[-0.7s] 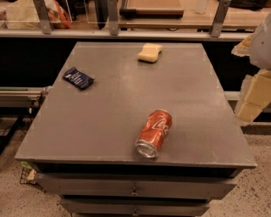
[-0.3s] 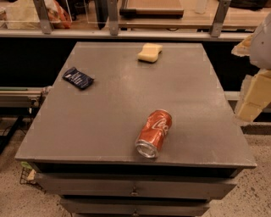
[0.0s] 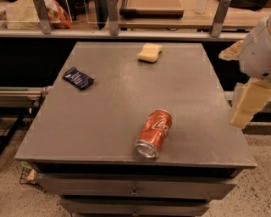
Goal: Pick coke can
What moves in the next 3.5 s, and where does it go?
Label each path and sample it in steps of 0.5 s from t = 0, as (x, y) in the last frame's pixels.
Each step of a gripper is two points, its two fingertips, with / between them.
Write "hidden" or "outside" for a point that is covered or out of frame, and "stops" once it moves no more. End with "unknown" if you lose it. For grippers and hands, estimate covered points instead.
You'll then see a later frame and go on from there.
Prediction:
red coke can: (154, 133) (154, 133) (154, 133) (154, 133) (154, 133) (154, 133) (150, 130) (158, 120)
robot gripper: (219, 56)/(234, 126) (185, 67)/(213, 138) (159, 77)/(197, 146) (140, 85)/(186, 149) (131, 94)/(181, 150) (129, 106)/(173, 149) (139, 115)/(162, 139) (150, 107)/(170, 129)

